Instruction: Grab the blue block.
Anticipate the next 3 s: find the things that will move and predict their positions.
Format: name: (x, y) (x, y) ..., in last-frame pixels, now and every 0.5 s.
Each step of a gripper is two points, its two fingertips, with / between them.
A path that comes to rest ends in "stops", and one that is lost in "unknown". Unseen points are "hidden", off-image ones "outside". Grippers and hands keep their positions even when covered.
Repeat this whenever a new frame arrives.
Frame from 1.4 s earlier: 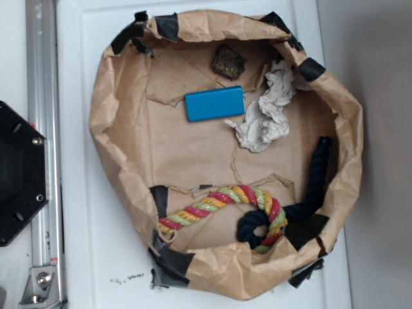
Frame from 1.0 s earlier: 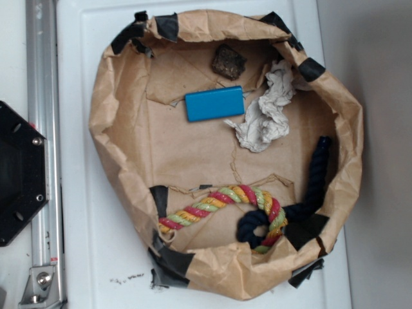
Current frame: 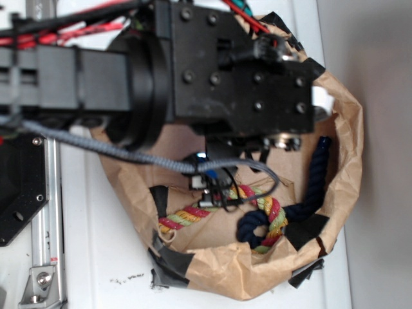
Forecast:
robot's right gripper: (203, 97)/(207, 163) (203, 88)/(205, 152) (202, 62)/(211, 119) (195, 64)/(204, 115) (191, 111)/(195, 140) (189, 129)/(190, 158) (218, 134)/(211, 168)

